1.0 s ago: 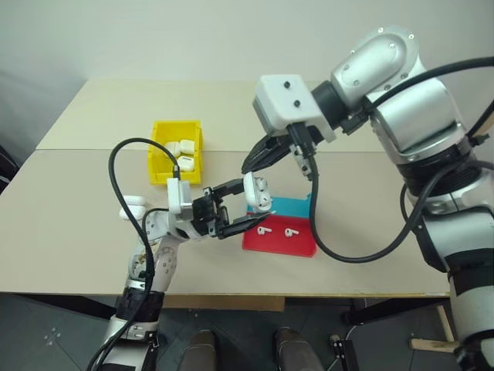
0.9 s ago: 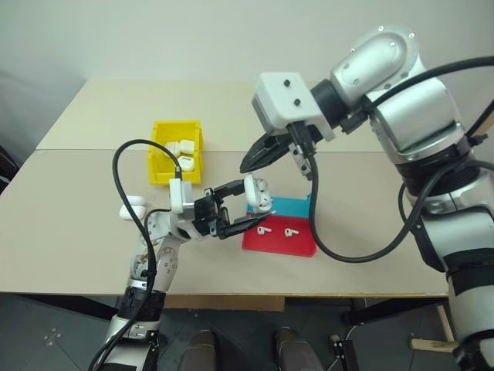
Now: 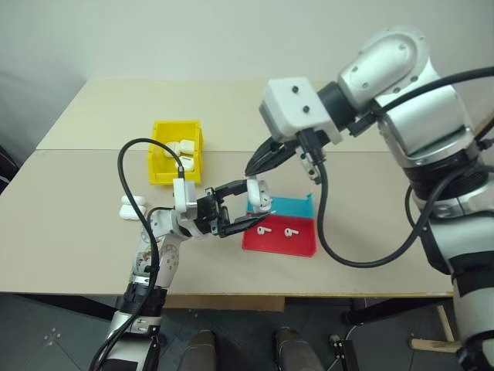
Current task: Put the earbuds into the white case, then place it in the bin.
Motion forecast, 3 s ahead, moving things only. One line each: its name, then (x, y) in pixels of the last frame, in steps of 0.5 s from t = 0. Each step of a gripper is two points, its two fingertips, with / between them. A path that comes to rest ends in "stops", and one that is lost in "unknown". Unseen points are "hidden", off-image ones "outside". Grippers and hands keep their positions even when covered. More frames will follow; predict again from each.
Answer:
white earbud case: (259, 194) (259, 193) (248, 172) (193, 136) (169, 136) (178, 168) (176, 169)
left gripper: (258, 182)/(271, 213) (257, 179)/(269, 212) (242, 158)/(259, 189) (182, 133)/(204, 142) (156, 137)/(180, 138) (164, 121)/(201, 121) (182, 192)/(202, 218)
right gripper: (245, 172)/(247, 175) (257, 171)/(259, 174) (302, 101)/(303, 105) (314, 139)/(315, 142) (320, 155)/(320, 157) (324, 159)/(325, 162) (335, 218)/(336, 220)

